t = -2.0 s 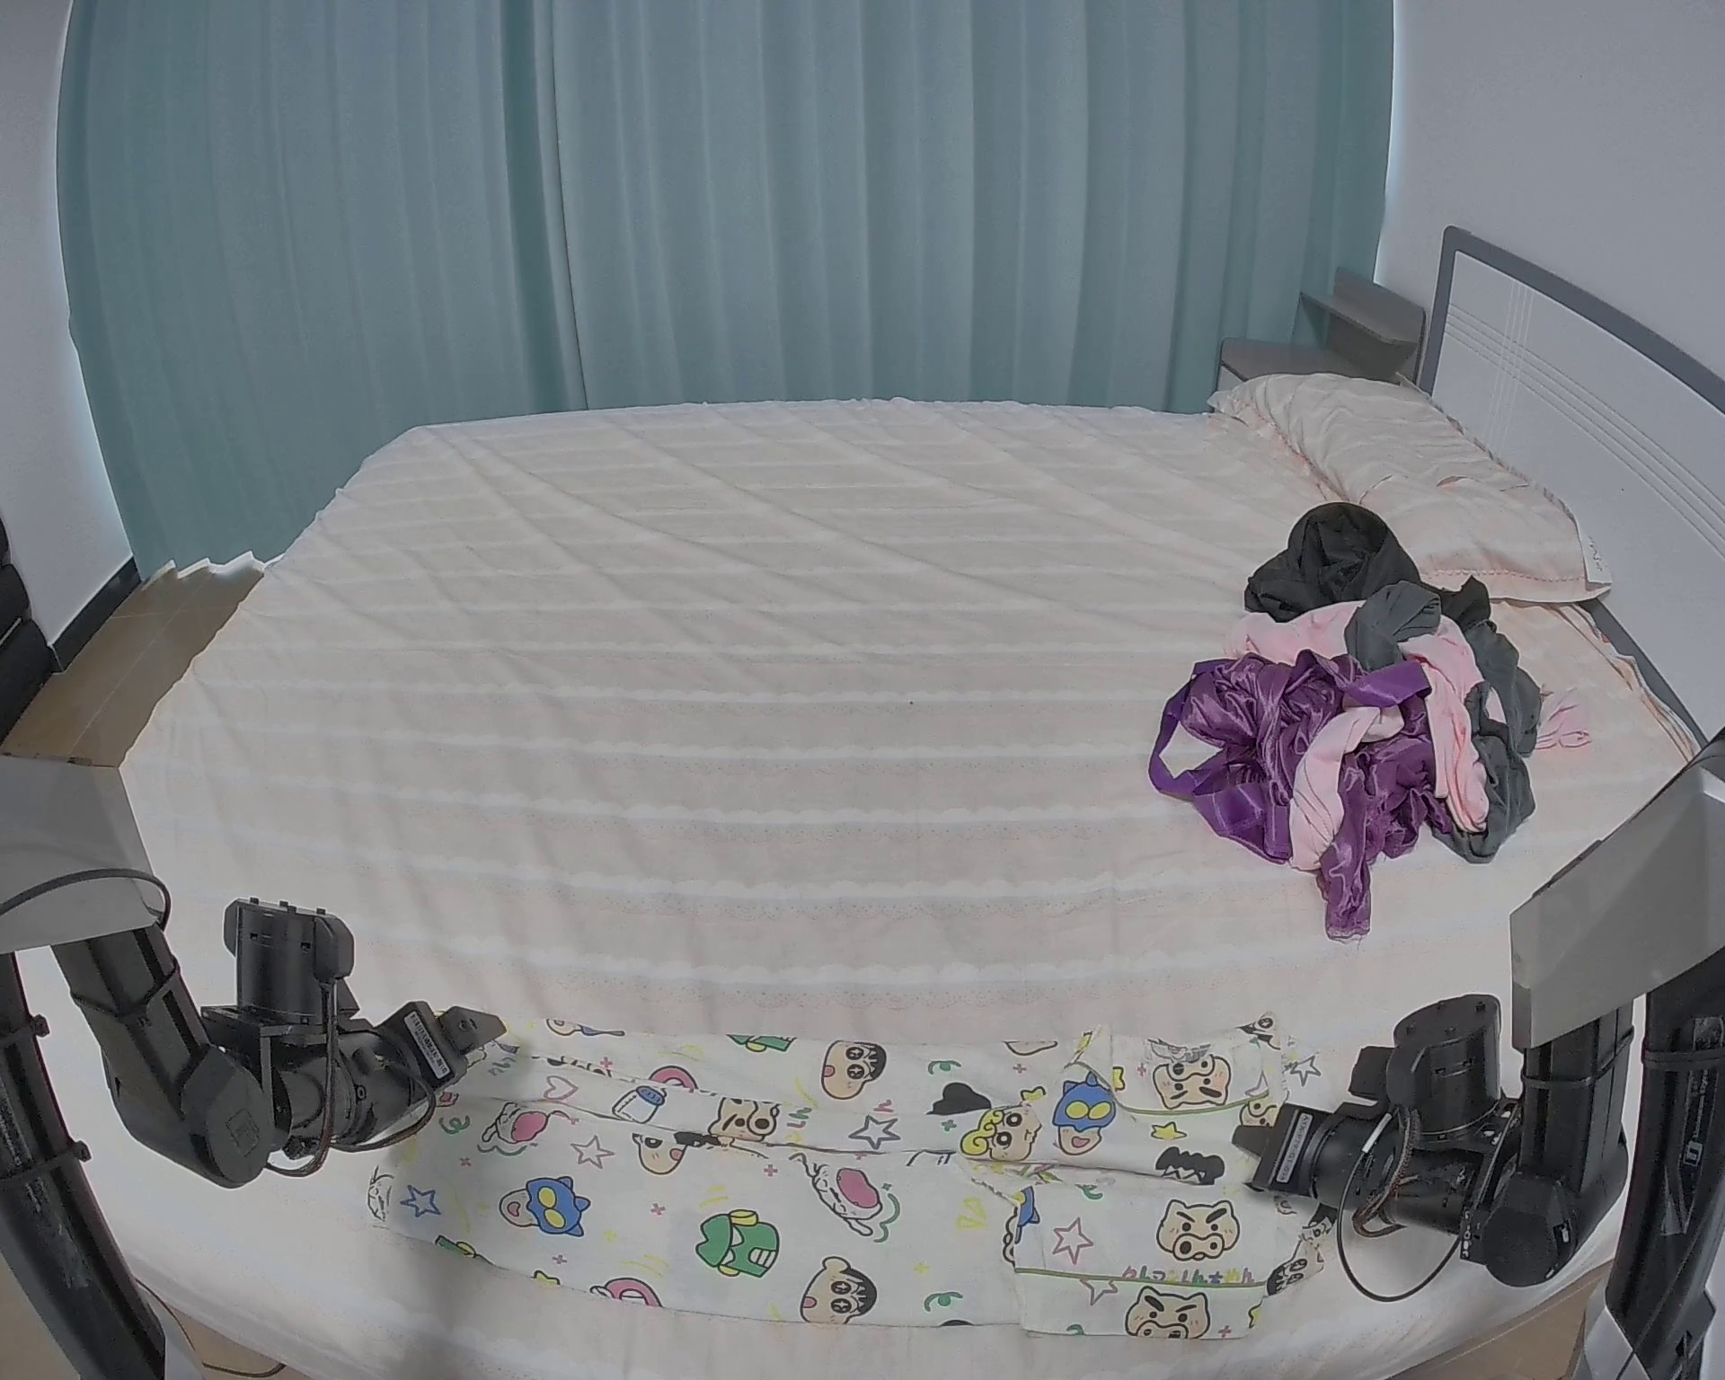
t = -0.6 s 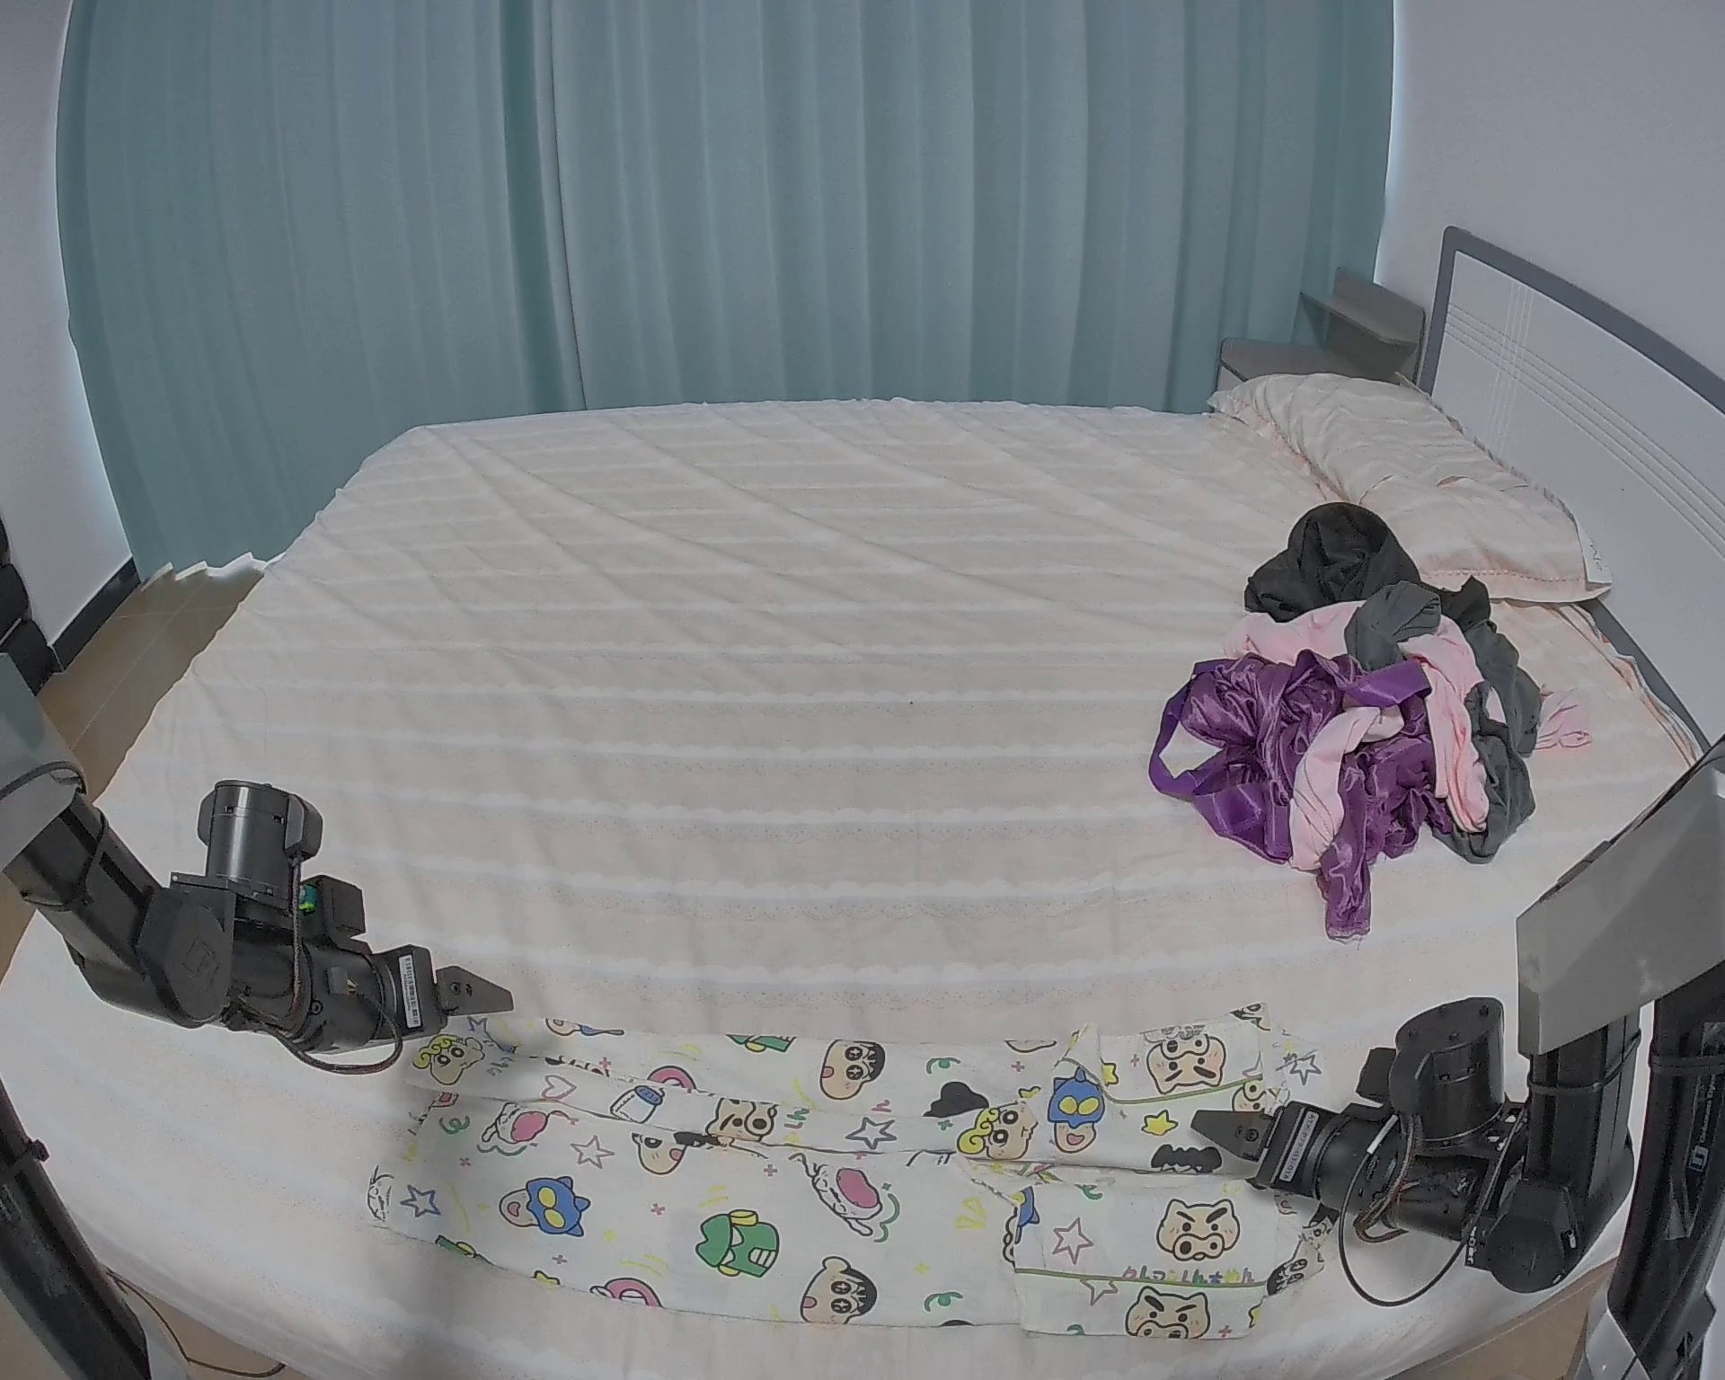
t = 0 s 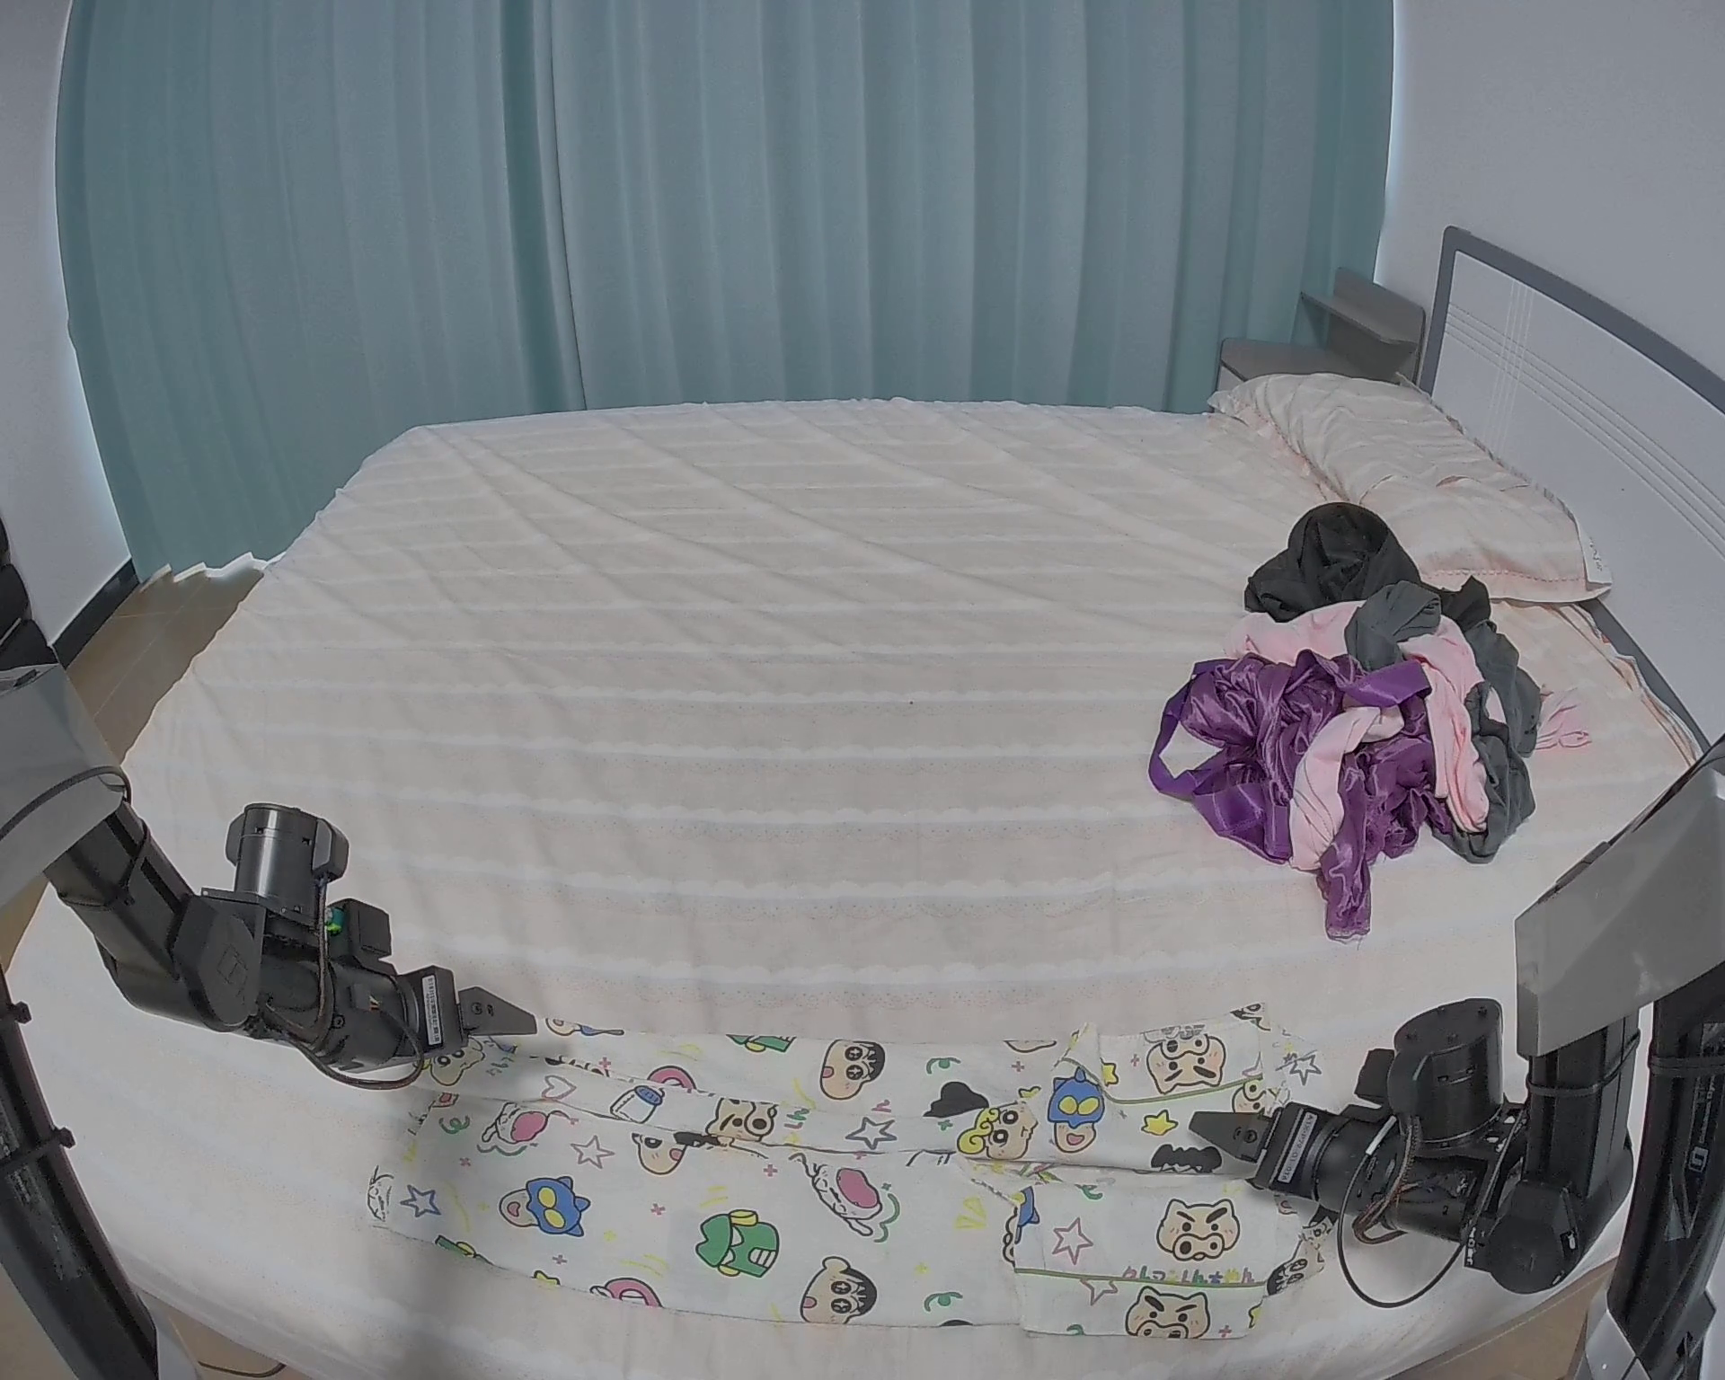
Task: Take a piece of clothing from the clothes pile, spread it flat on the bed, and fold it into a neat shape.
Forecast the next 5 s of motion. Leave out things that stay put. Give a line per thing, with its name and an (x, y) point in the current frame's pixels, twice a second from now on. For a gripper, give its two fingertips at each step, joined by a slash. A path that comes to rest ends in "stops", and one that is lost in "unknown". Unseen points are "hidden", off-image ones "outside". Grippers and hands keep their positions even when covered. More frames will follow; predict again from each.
robot's left gripper: (434, 1050)/(530, 1027) (473, 1053)/(486, 1050) (464, 1052)/(468, 1051) (458, 1040)/(462, 1039) (454, 1030)/(458, 1028) (453, 970)/(457, 969) (469, 902)/(473, 901) (472, 955)/(476, 953) (455, 1002)/(480, 994) (420, 1007)/(508, 982) (429, 984)/(515, 958)
robot's right gripper: (1200, 1118)/(1292, 1146) (1231, 1076)/(1325, 1104) (1232, 1032)/(1334, 1051) (1107, 999)/(1231, 1008) (1065, 1096)/(1189, 1096) (1076, 1102)/(1194, 1111) stops

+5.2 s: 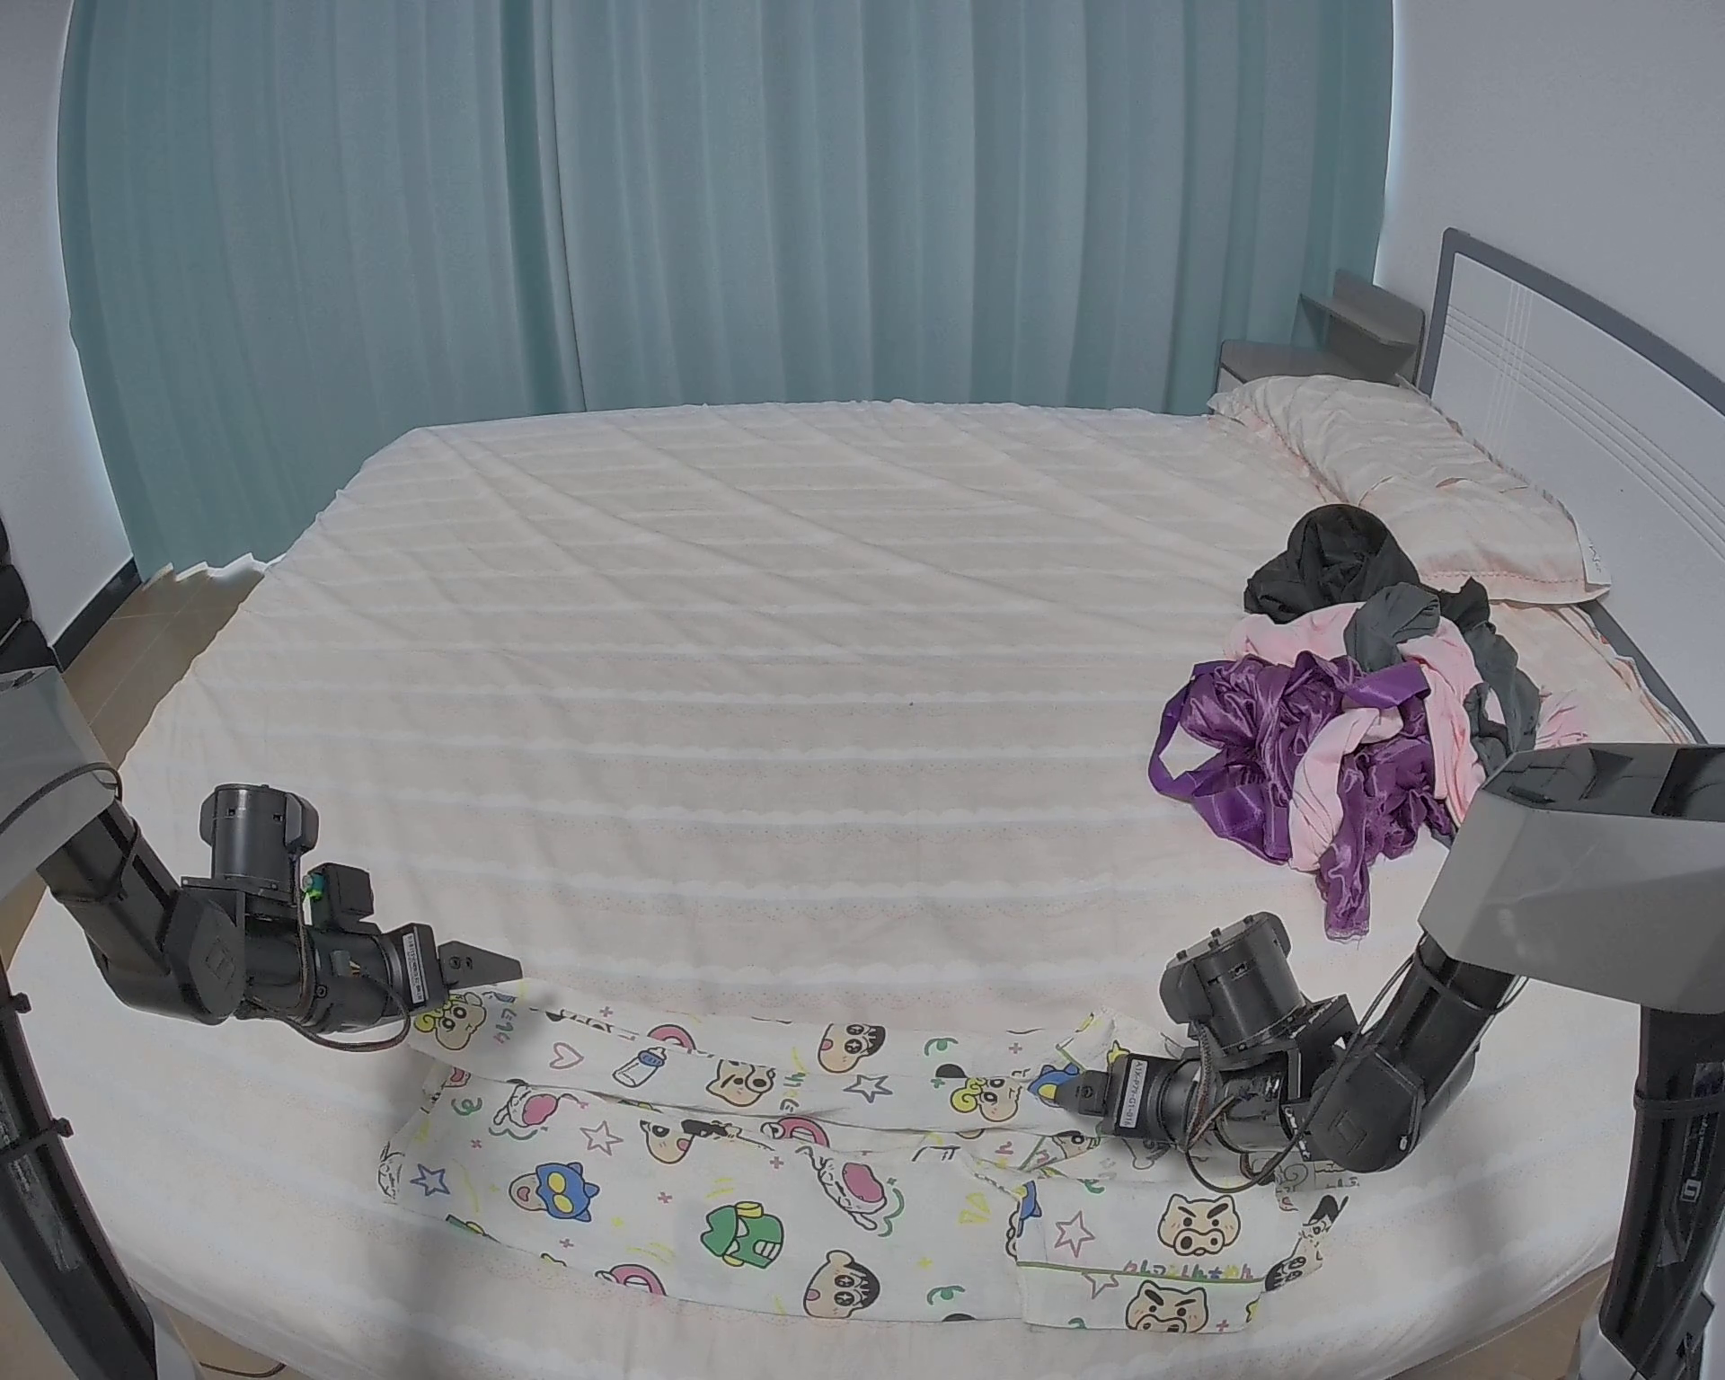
robot's left gripper: (433, 997)/(516, 971) (462, 1012)/(466, 1012) (436, 980)/(440, 979) (426, 965)/(429, 964) (378, 1074)/(381, 1075) (379, 1095)/(401, 1094) (393, 1056)/(471, 1014) (445, 1039)/(473, 1026) (448, 1006)/(452, 1004) (443, 936)/(446, 933) (453, 945)/(456, 943)

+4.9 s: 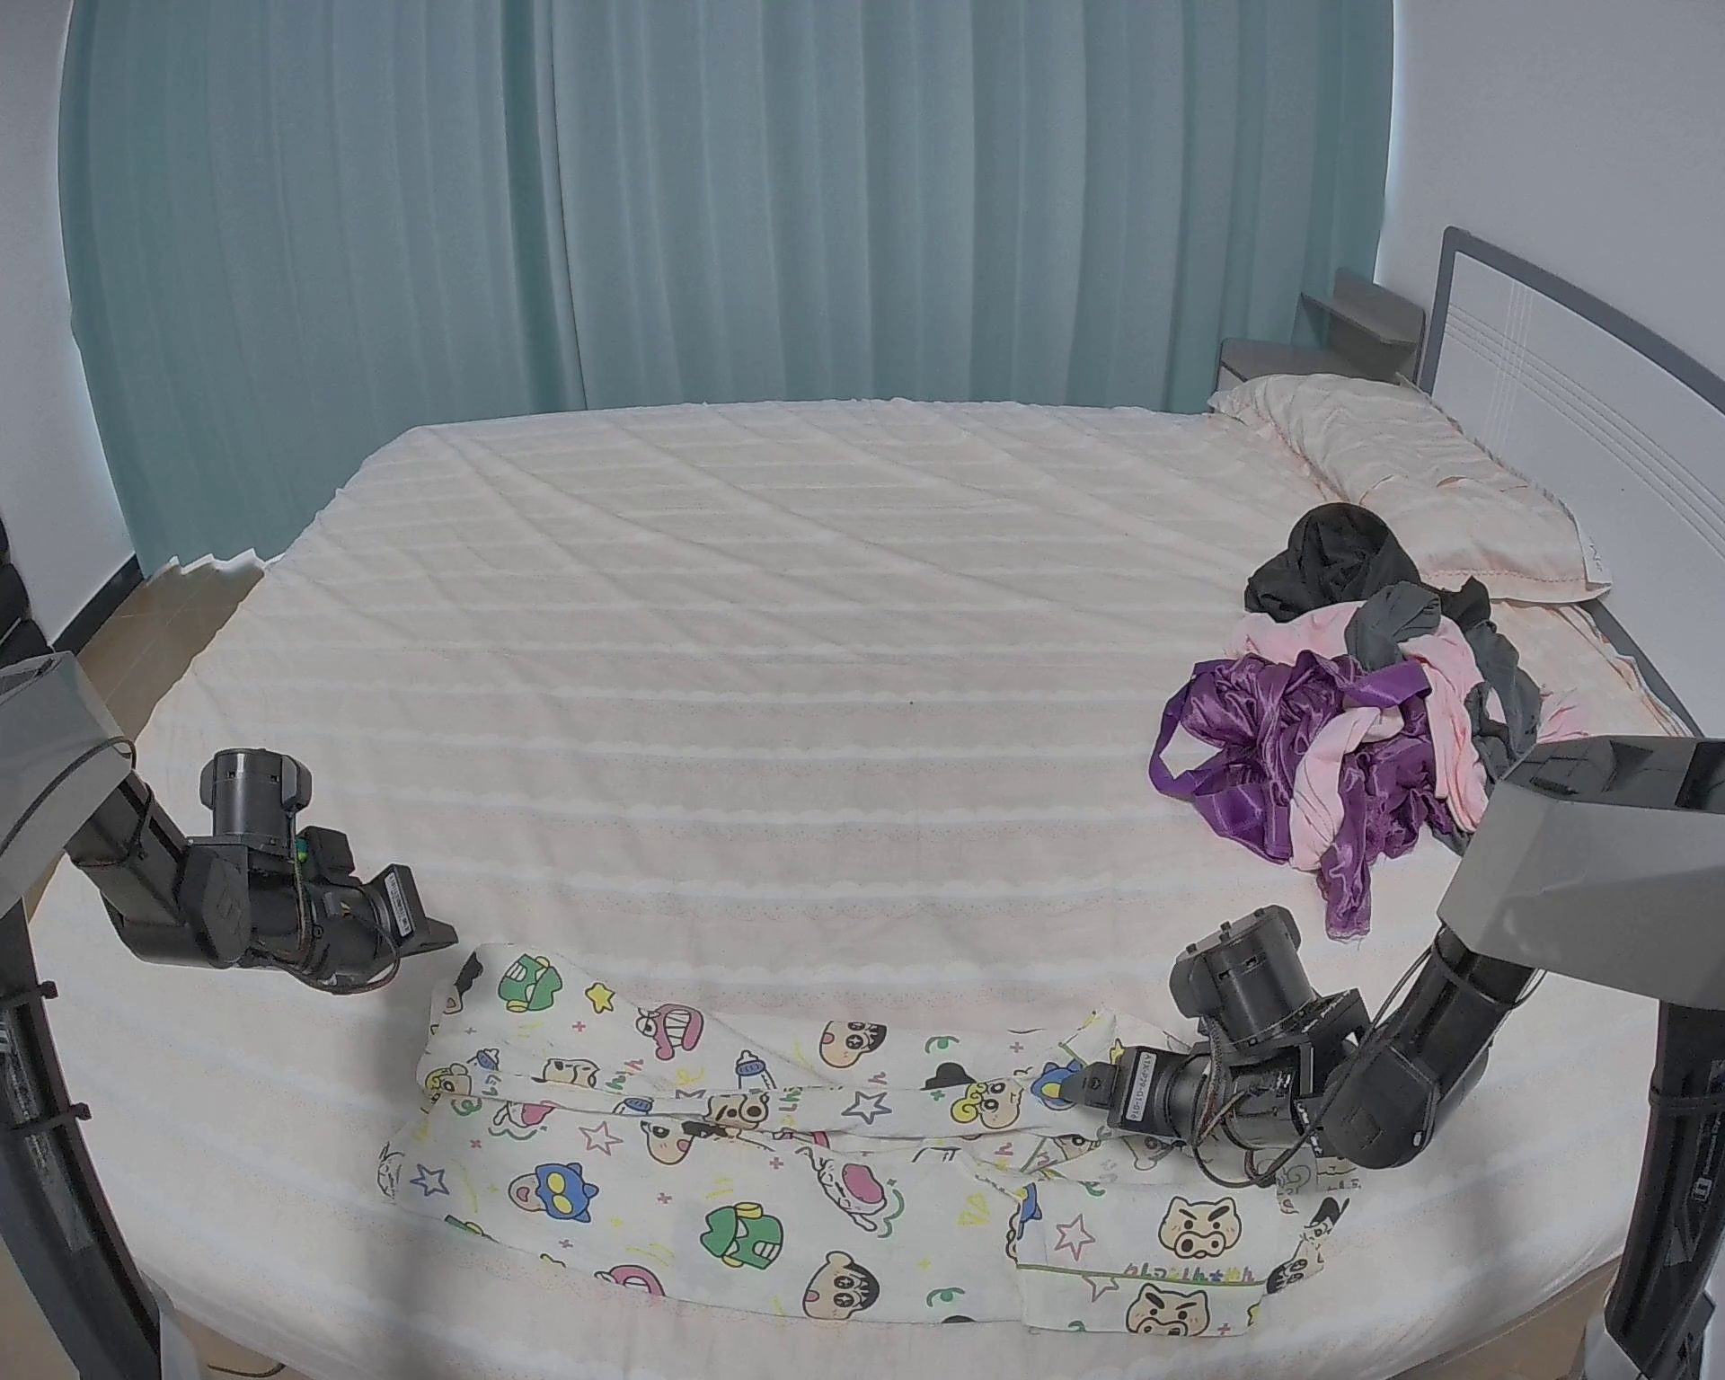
robot's left gripper: (450, 937)/(454, 935) (450, 955)/(453, 952) (428, 1002)/(431, 999) (429, 1022)/(432, 1018) (427, 1025)/(430, 1023) (426, 997)/(429, 994) (421, 1007)/(476, 965) (430, 1026)/(513, 976) (480, 1010)/(483, 1008) (480, 971)/(483, 969) (477, 981)/(496, 969)
robot's right gripper: (1073, 1088)/(1188, 1111) (1099, 1063)/(1215, 1090) (1180, 1092)/(1292, 1124) (1155, 1078)/(1257, 1120) (1230, 1103)/(1234, 1104) (1248, 1110)/(1264, 1117) (1206, 1115)/(1309, 1155) (1204, 1106)/(1302, 1148) (1206, 1119)/(1305, 1158) stops

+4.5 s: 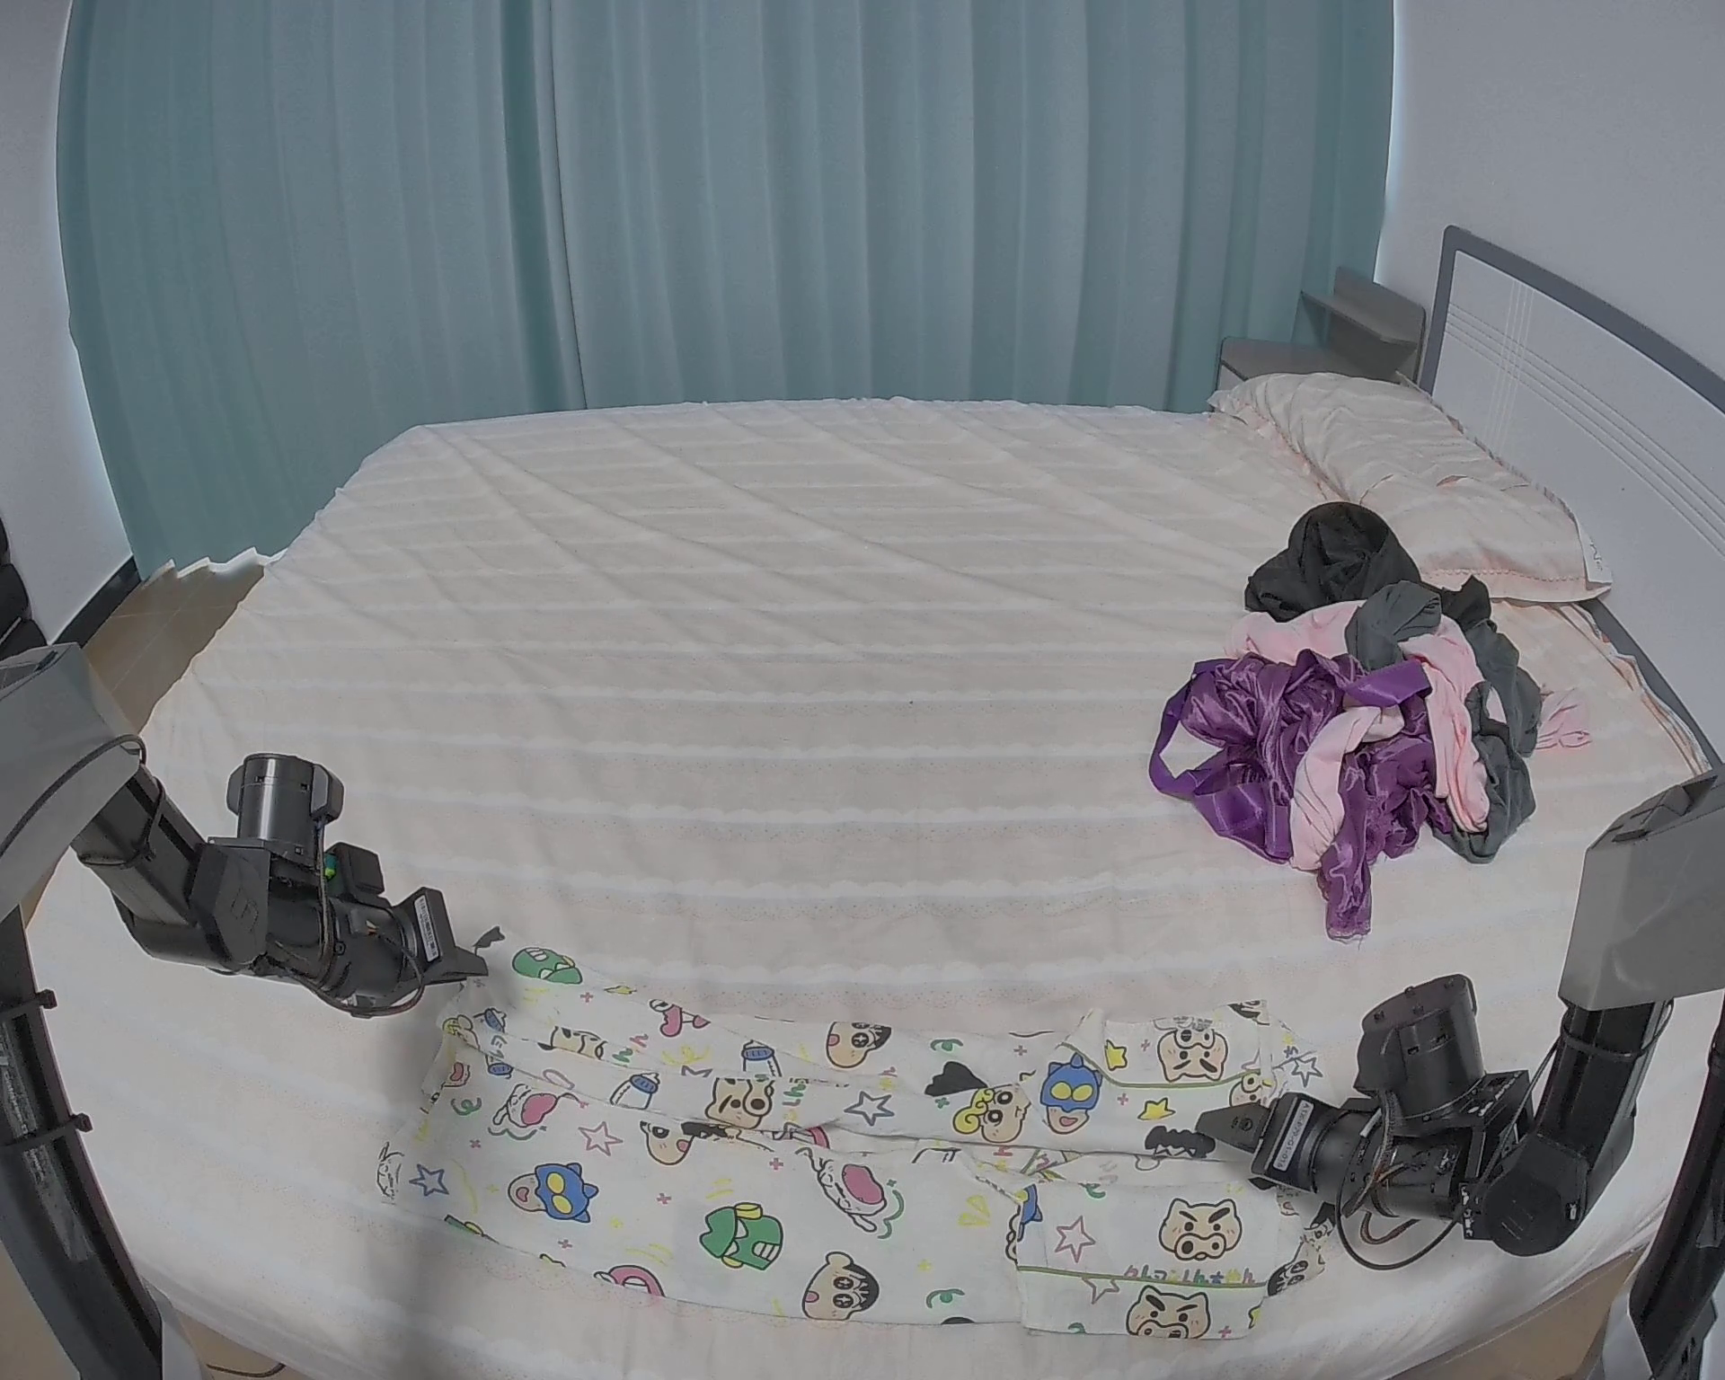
white cartoon-print garment: (857, 1151) (857, 1151) (857, 1151) (859, 1152) (861, 1153) (862, 1154) (862, 1154) (862, 1154) (833, 1150) (761, 1140) (638, 1120)
robot's left gripper: (480, 971)/(483, 969) (477, 981)/(496, 969) (420, 1019)/(499, 965) (398, 1043)/(477, 988) (392, 1053)/(474, 1005) (398, 1052)/(486, 1029) (439, 1062)/(538, 1058) (461, 1069)/(545, 1069) (504, 1070)/(510, 1069) (400, 1036)/(405, 1036) (249, 982)/(254, 980)
robot's right gripper: (1207, 1120)/(1305, 1160) (1207, 1121)/(1305, 1161) (1181, 1097)/(1276, 1139) (1212, 1115)/(1224, 1120) (1242, 1138)/(1247, 1140) (1202, 1122)/(1295, 1160) (1203, 1132)/(1296, 1169) (1201, 1135)/(1295, 1171) (1202, 1114)/(1292, 1152) (1223, 1086)/(1311, 1130) (1226, 1082)/(1312, 1127)

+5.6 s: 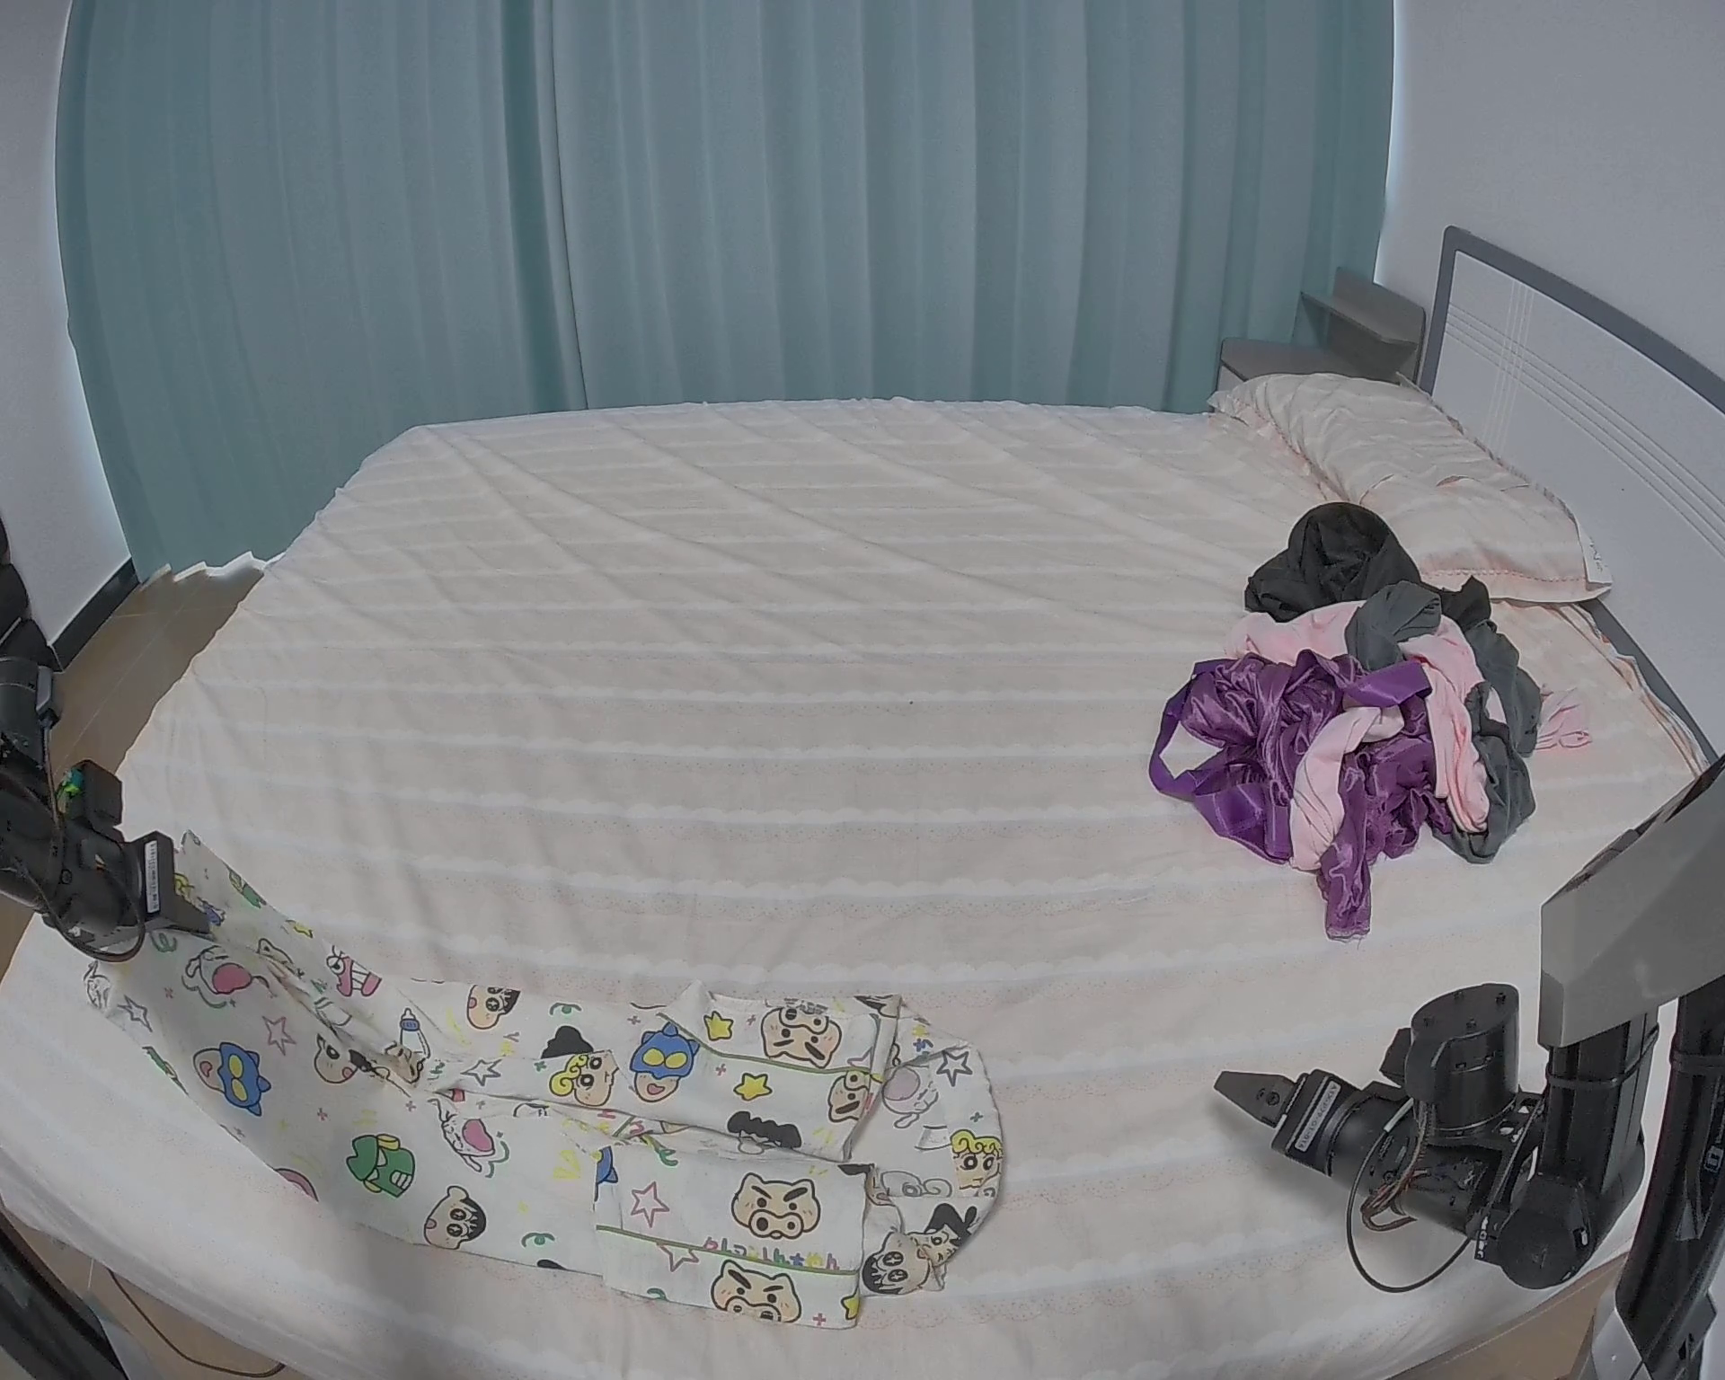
white cartoon-print garment: (547, 1110) (617, 1132) (707, 1132) (731, 1140) (738, 1151) (738, 1151) (741, 1127) (744, 1102) (744, 1102) (757, 1102) (834, 1104)
robot's left gripper: (199, 929)/(204, 928) (398, 958)/(406, 958) (714, 1033)/(724, 1032) (842, 1057)/(858, 1053) (793, 1072)/(970, 1026) (597, 1098)/(756, 1023) (500, 1122)/(616, 1023) (481, 1119)/(590, 1017) stops

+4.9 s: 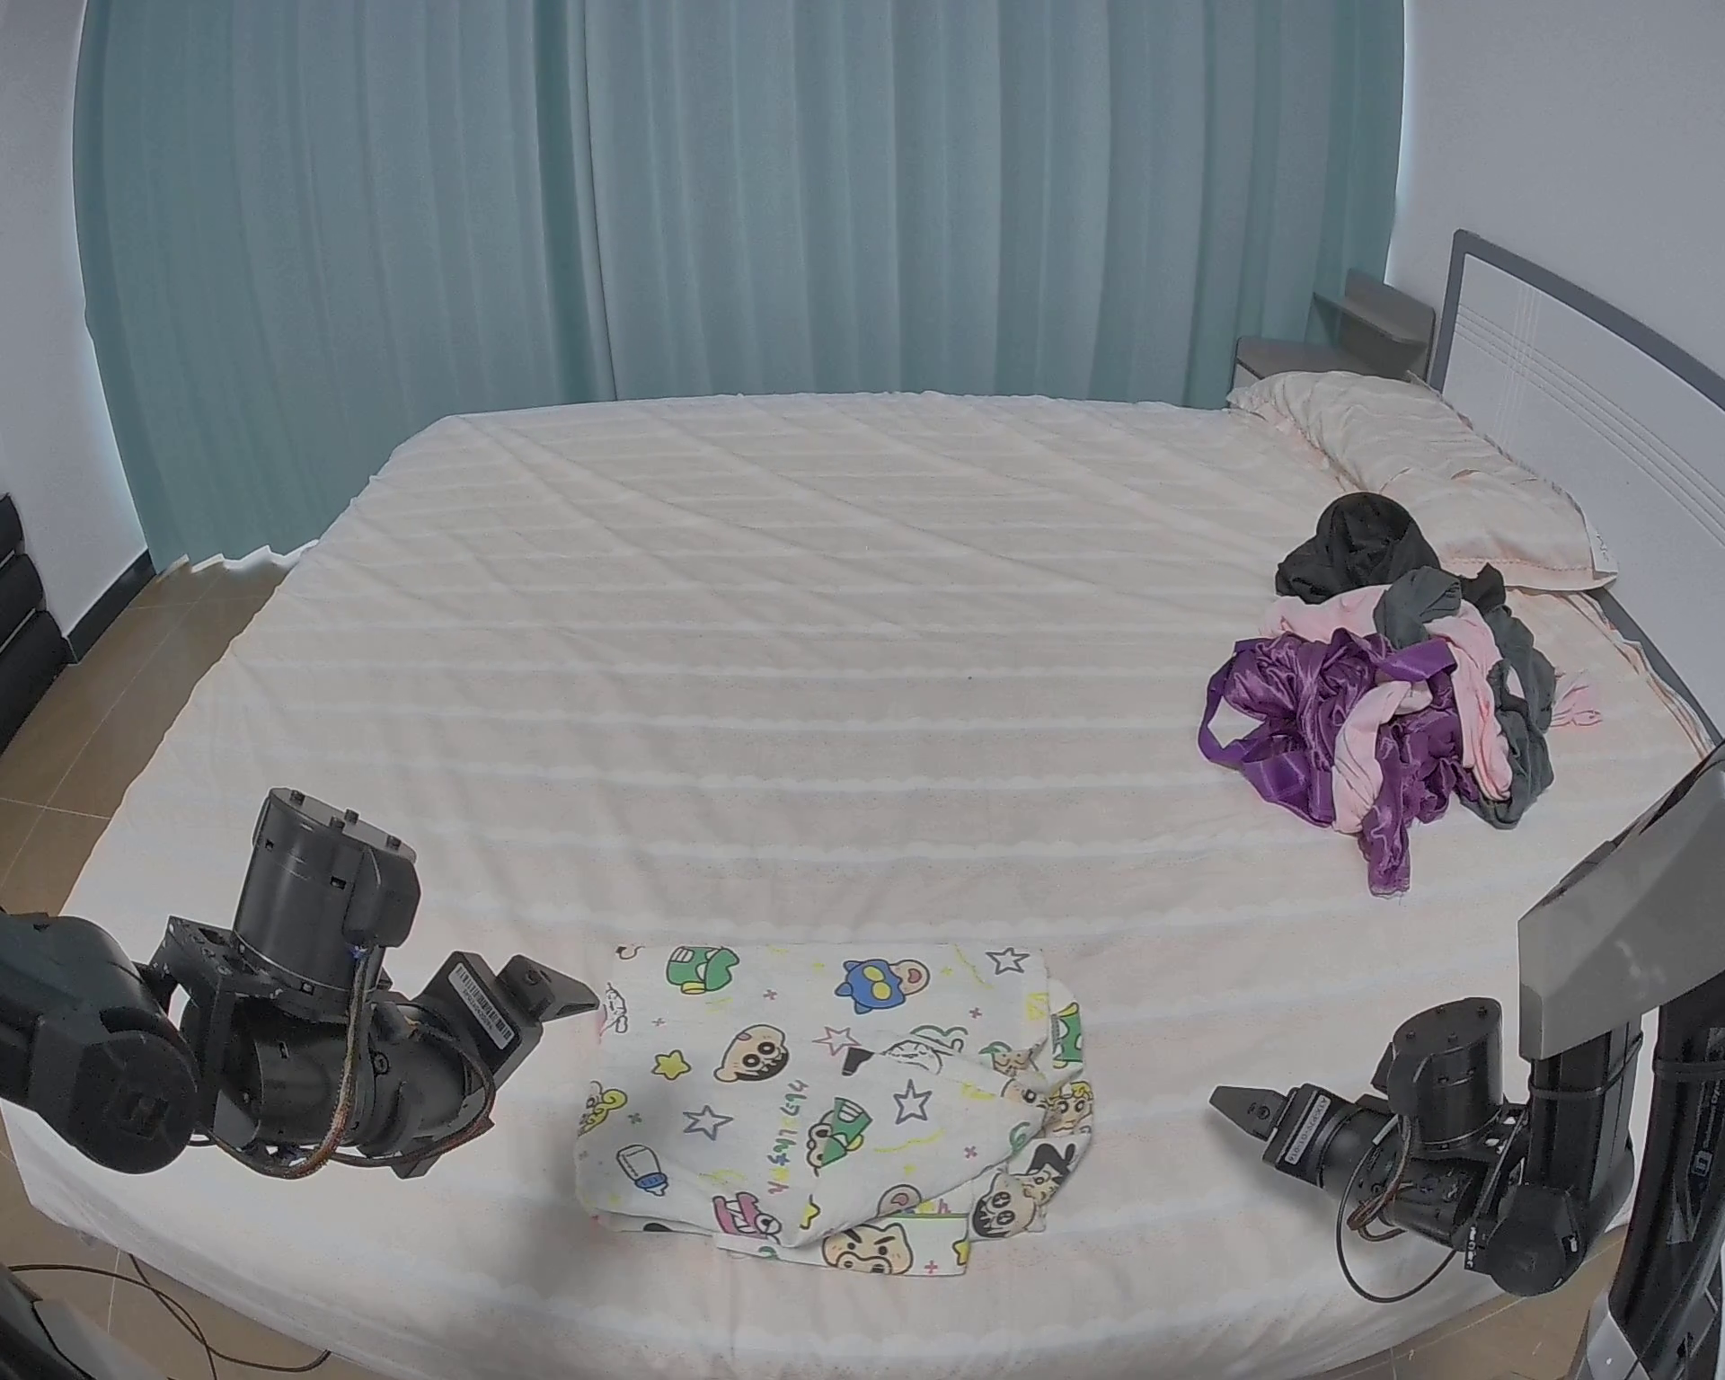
white cartoon-print garment: (827, 1102) (859, 1109) (865, 1110) stops
robot's left gripper: (489, 1117)/(590, 1005) (509, 1139)/(610, 1028) (508, 1150)/(610, 1040) (509, 1158)/(612, 1051) (510, 1161)/(614, 1054) stops
robot's right gripper: (1222, 1094)/(1311, 1137) (1190, 1054)/(1294, 1068) (1007, 1047)/(1132, 1031) (867, 1088)/(984, 1041) (916, 1087)/(954, 1069) (1000, 1116)/(1005, 1113) (1029, 1252)/(1104, 1198) (1036, 1215)/(1153, 1139) (914, 1193)/(1036, 1128) (950, 1274)/(1066, 1223) (1025, 1198)/(1139, 1160)

